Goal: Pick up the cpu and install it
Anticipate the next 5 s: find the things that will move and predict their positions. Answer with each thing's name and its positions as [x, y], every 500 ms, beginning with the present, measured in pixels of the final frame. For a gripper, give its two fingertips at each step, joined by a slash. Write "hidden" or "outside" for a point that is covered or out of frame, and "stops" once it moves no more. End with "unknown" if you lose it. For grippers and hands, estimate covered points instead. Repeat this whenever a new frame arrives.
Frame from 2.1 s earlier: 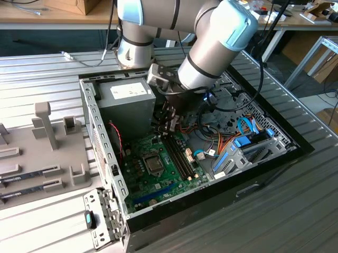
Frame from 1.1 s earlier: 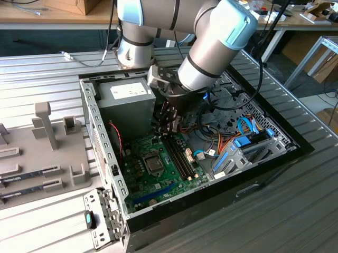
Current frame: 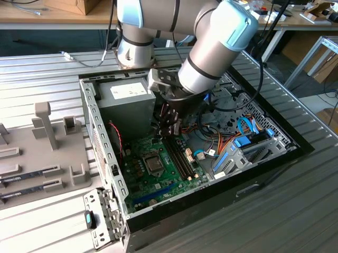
gripper: [158, 136]/[158, 136] [158, 138]/[158, 138] [159, 141]/[159, 141] [162, 145]/[162, 145] [163, 147]/[163, 147] [164, 147]/[165, 147] [164, 147]/[164, 147] [161, 148]/[161, 149] [162, 149]/[162, 149] stops

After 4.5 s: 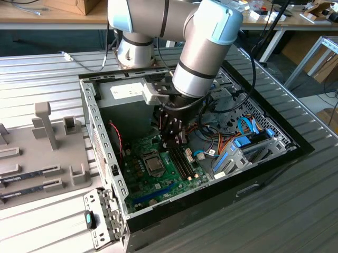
gripper: [163, 150]/[163, 150] [164, 151]/[164, 151] [165, 153]/[165, 153] [166, 156]/[166, 157] [166, 159]/[166, 159] [166, 160]/[166, 160] [165, 162]/[165, 162] [165, 163]/[165, 164] [166, 165]/[167, 165] [168, 166]/[169, 166] [169, 167]/[169, 167]

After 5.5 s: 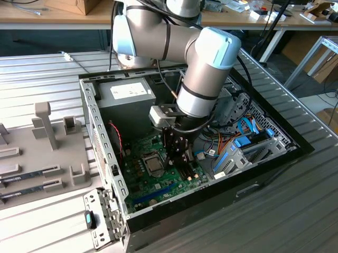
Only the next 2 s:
gripper: [169, 167]/[169, 167] [171, 163]/[171, 163] [172, 156]/[172, 156] [173, 152]/[173, 152] [174, 150]/[174, 150]

